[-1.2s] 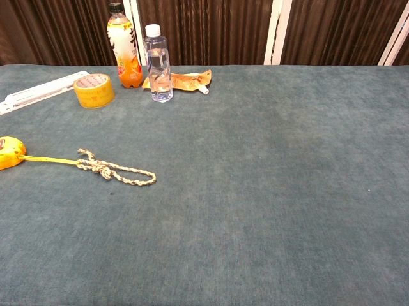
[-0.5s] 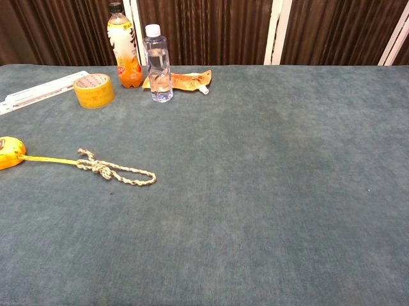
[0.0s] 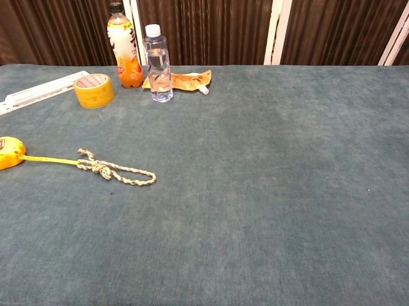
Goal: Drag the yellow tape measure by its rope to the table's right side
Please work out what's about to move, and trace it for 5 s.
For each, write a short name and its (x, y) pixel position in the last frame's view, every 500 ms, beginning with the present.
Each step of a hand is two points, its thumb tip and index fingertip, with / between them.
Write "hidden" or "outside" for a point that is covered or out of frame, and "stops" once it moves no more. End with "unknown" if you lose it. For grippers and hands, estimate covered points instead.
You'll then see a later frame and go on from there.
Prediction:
yellow tape measure: (6, 153) (6, 153) (6, 153) (6, 153) (6, 153) (6, 153) (6, 153) (8, 154) (13, 156) (36, 159) (63, 162)
knotted beige rope loop: (114, 170) (114, 170) (114, 170) (114, 170) (114, 170) (114, 170) (114, 171) (117, 174) (124, 175) (153, 170) (189, 163)
five-fingered robot hand: outside (302, 119)/(267, 66) (217, 137)/(188, 99) (179, 162)/(154, 133) (165, 180)/(143, 158) (160, 186)/(144, 172) (158, 190)/(148, 180) (158, 192)/(158, 187) (165, 191)/(168, 188) (196, 180)/(199, 177) (232, 168)/(236, 164)

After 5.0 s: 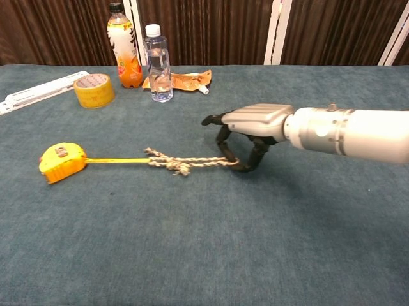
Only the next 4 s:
yellow tape measure: (63, 162) (116, 163) (188, 162) (261, 163) (322, 164) (348, 164) stops
knotted beige rope loop: (189, 163) (240, 155) (316, 156) (386, 154) hidden hidden hidden hidden hidden
five-fingered robot hand: (232, 168)/(236, 164) (288, 156)/(291, 153) (368, 156)/(371, 151) outside outside outside outside outside outside

